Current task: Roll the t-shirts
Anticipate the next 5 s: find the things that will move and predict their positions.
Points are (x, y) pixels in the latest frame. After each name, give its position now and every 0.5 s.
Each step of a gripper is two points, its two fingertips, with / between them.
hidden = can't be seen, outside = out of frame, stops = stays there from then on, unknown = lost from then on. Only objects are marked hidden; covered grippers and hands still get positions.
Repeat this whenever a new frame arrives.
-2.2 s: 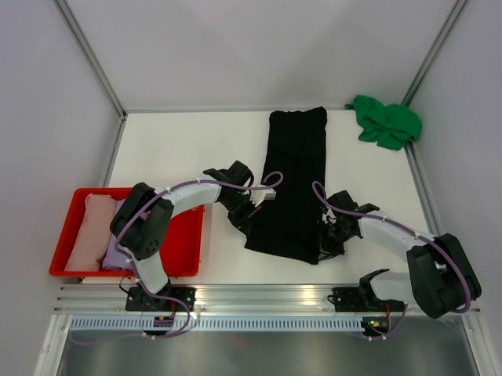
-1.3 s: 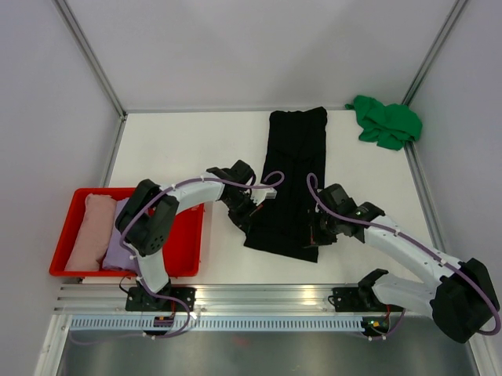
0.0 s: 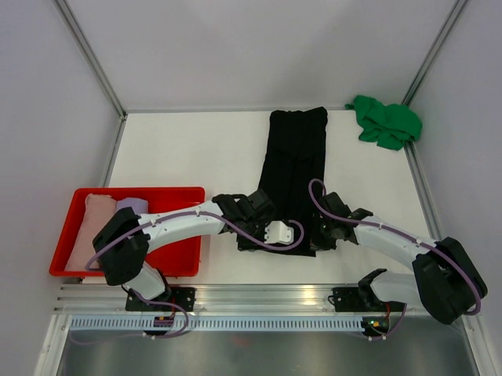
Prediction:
black t-shirt: (290, 184) (290, 185) (290, 186) (287, 190) (280, 199) (279, 200) (279, 200) (279, 197) (280, 195) stops
robot's left gripper: (255, 238)/(254, 250) (250, 244)/(249, 254) (251, 246)/(251, 246) (247, 245)/(247, 245) (231, 261)/(231, 261) (229, 261)/(229, 261) (230, 260)/(230, 260) (232, 249)/(232, 249) (234, 239)/(234, 240) (239, 216)/(241, 226) (245, 241)/(244, 255)
robot's right gripper: (308, 248)/(308, 248) (311, 245)/(311, 245) (307, 218)/(313, 219) (302, 235)/(314, 233) (286, 274)/(295, 263) (281, 286)/(290, 273) (289, 279)/(289, 279) (292, 263)/(292, 263) (301, 252)/(301, 252) (307, 250)/(307, 250) (308, 249)/(308, 249)

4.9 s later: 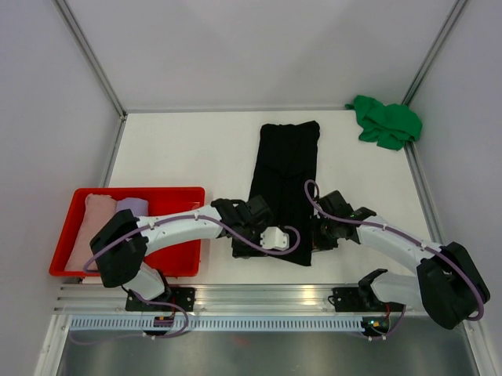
black t-shirt: (282, 193) (282, 193) (282, 190) (279, 192) (275, 196) (272, 202) (270, 210) (272, 208) stops
robot's left gripper: (248, 243)/(247, 256) (247, 242)/(247, 245) (245, 238)/(245, 238) (238, 241)/(238, 241) (234, 244)/(234, 244) (226, 252)/(226, 252) (224, 241)/(224, 247) (230, 240)/(231, 252) (234, 250)/(234, 251) (240, 240)/(240, 240) (239, 240)/(239, 240)
robot's right gripper: (308, 250)/(308, 250) (308, 248)/(309, 248) (305, 234)/(312, 233) (283, 246)/(296, 235) (285, 263)/(298, 252) (283, 267)/(283, 267) (287, 264)/(287, 264) (291, 259)/(291, 259) (294, 257)/(294, 257) (309, 247)/(314, 247) (293, 246)/(293, 246)

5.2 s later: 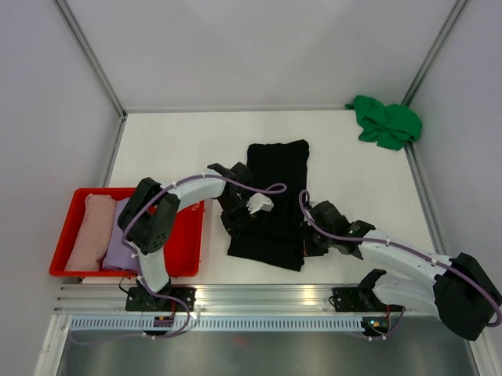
black t-shirt: (272, 205) (271, 204) (271, 205) (270, 207) (268, 208) (268, 209) (267, 208) (265, 205) (262, 208) (261, 209) (260, 212)
robot's left gripper: (236, 237)/(238, 240) (243, 232)/(242, 251) (245, 231)/(241, 256) (239, 245)/(237, 257) (237, 248)/(236, 262) (234, 249)/(229, 272) (235, 252)/(235, 252) (234, 249)/(234, 249) (230, 255)/(230, 255) (228, 256)/(228, 256) (225, 260)/(225, 261)
robot's right gripper: (296, 254)/(296, 254) (293, 250)/(293, 250) (293, 247)/(293, 247) (295, 249)/(297, 249) (293, 256)/(301, 255) (295, 256)/(295, 256) (294, 252)/(296, 252) (283, 244)/(289, 239) (275, 264)/(286, 251) (273, 263)/(285, 248) (274, 263)/(277, 259)

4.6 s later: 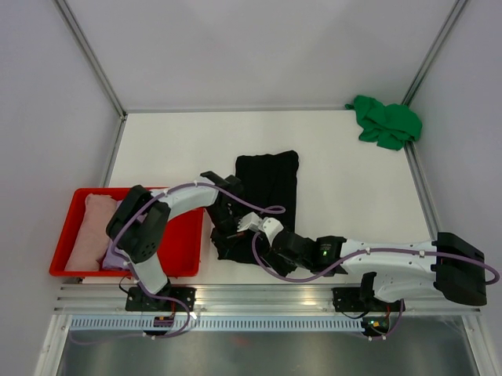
black t-shirt: (260, 210) (260, 213) (260, 214) (260, 215) (260, 215) (260, 219) stops
robot's left gripper: (227, 257)/(227, 257) (225, 258)/(224, 264) (226, 250)/(224, 260) (224, 255)/(224, 260) (224, 258)/(224, 258) (225, 259)/(225, 259) (220, 246)/(218, 259) (230, 245)/(224, 266) (223, 256)/(220, 270) (225, 251)/(222, 269) (221, 260)/(219, 278)
robot's right gripper: (273, 265)/(284, 250) (277, 266)/(278, 264) (278, 269)/(285, 263) (276, 246)/(288, 244) (283, 255)/(283, 255) (287, 279)/(287, 279) (285, 273)/(285, 273) (284, 263)/(291, 262) (289, 259)/(295, 259) (291, 256)/(298, 256) (291, 256)/(298, 256)

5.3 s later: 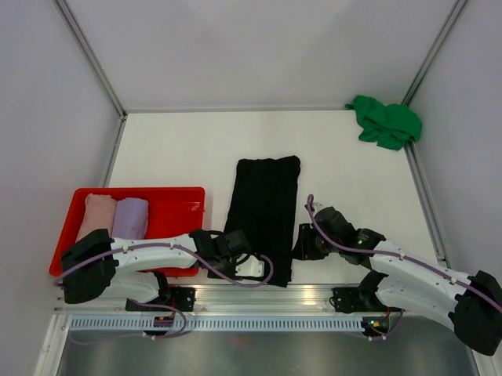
black t-shirt: (260, 222) (260, 220) (259, 221) (258, 220) (257, 220) (258, 220) (259, 219) (260, 213) stops
robot's left gripper: (223, 260)/(221, 273) (226, 266)/(226, 266) (224, 264)/(224, 264) (223, 261)/(223, 261) (221, 260)/(221, 260) (221, 253)/(217, 265) (223, 248)/(221, 262) (224, 252)/(224, 252) stops
robot's right gripper: (291, 255)/(298, 255) (292, 254)/(298, 252) (285, 258)/(292, 253) (275, 273)/(281, 261) (275, 272)/(279, 268) (281, 274)/(281, 274) (281, 267)/(281, 267) (282, 255)/(284, 255) (295, 245)/(299, 245) (281, 234)/(290, 230) (279, 249)/(282, 248)

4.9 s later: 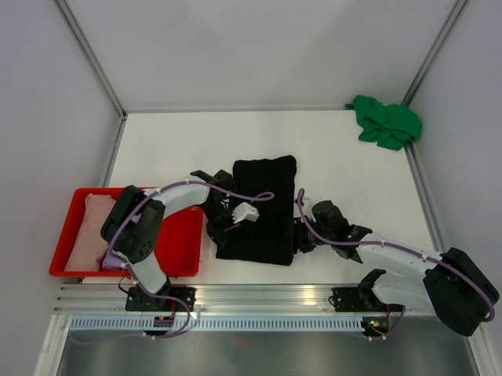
black t-shirt: (260, 211) (260, 213) (260, 211) (260, 210) (260, 210) (258, 211) (251, 216) (248, 219) stops
robot's left gripper: (224, 248)/(224, 248) (224, 251)/(224, 251) (222, 231)/(224, 244) (235, 240)/(231, 259) (237, 243)/(232, 260) (235, 248)/(235, 249) (227, 255)/(227, 256) (222, 258)/(221, 259) stops
robot's right gripper: (277, 249)/(286, 247) (285, 258)/(285, 258) (288, 253)/(288, 253) (288, 250)/(288, 250) (288, 249)/(289, 249) (292, 233)/(299, 234) (272, 254)/(280, 241) (266, 262)/(275, 245) (270, 260)/(280, 245) (264, 263)/(274, 249) (266, 267)/(275, 258)

